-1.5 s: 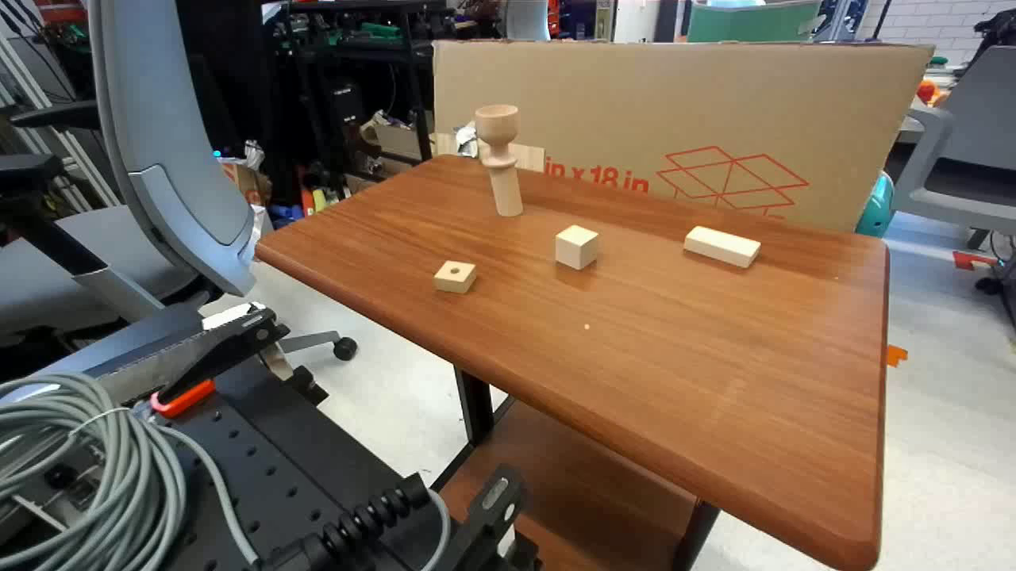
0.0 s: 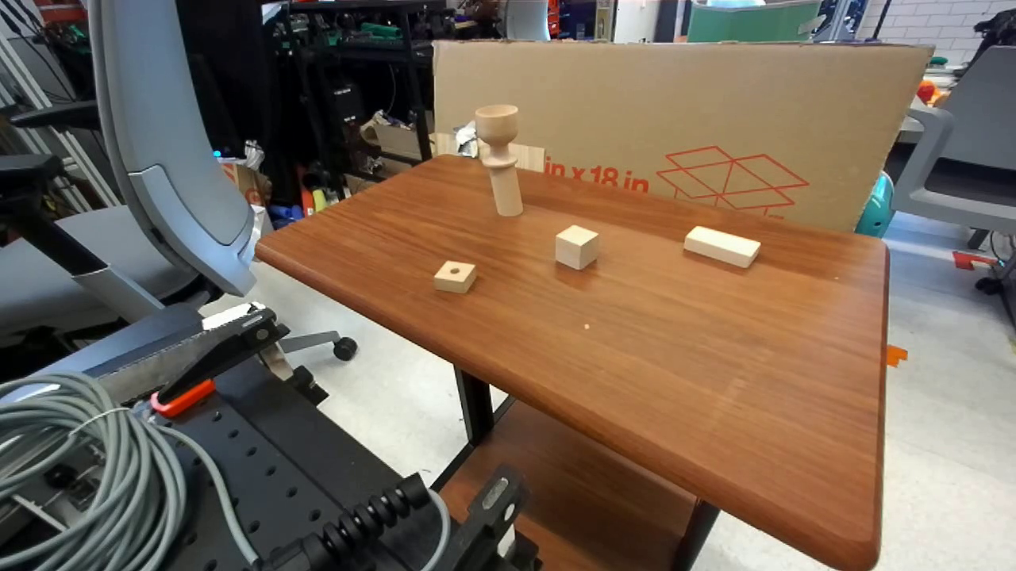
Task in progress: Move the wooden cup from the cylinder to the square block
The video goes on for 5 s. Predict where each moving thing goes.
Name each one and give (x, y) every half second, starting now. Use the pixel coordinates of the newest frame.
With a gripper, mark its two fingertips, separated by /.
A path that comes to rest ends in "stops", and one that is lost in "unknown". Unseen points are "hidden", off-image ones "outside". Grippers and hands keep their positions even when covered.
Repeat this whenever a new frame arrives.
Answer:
wooden cup: (497, 133) (497, 133) (497, 133) (497, 133) (497, 133) (497, 133) (497, 133) (486, 129) (453, 117) (416, 119) (382, 169)
gripper: outside outside outside/(436, 4) (524, 41)/(454, 48) (524, 76)/(455, 80) (527, 108)/(460, 109) (524, 129)/(467, 129) (513, 131)/(476, 131) (503, 93)/(463, 95) (430, 120)/(389, 123) (394, 170)/(354, 171)

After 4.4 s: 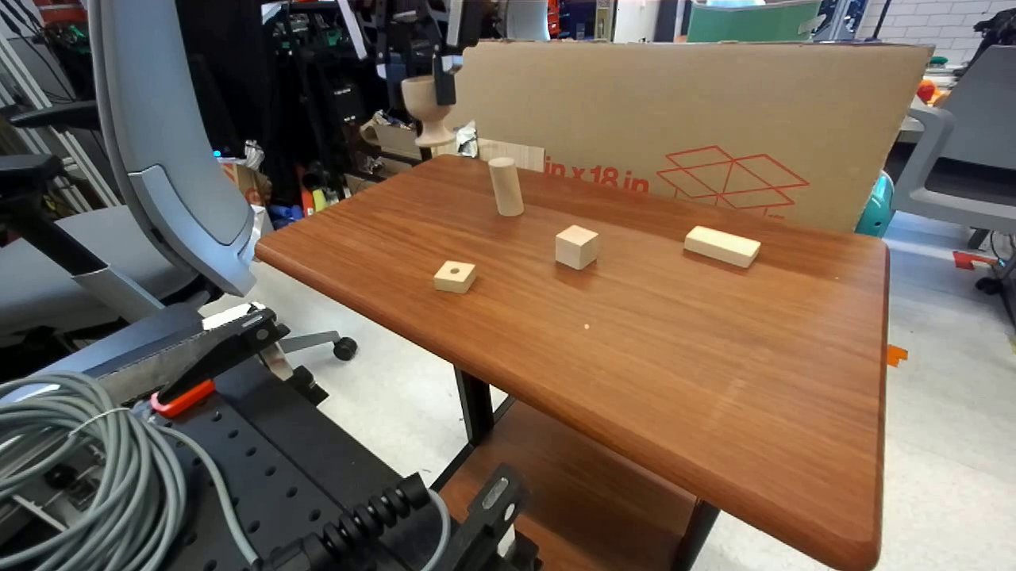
wooden cup: (427, 108) (378, 162) (400, 195) (425, 213) (437, 214) (443, 218) (443, 227) (442, 235) (440, 236) (444, 233) (449, 235)
gripper: (446, 105)/(405, 109) (393, 162)/(352, 164) (417, 195)/(376, 194) (442, 216)/(402, 213) (451, 214)/(410, 211) (461, 220)/(420, 216) (459, 229)/(418, 225) (456, 242)/(416, 237) (453, 240)/(413, 235) (462, 234)/(421, 232) (469, 229)/(416, 228)

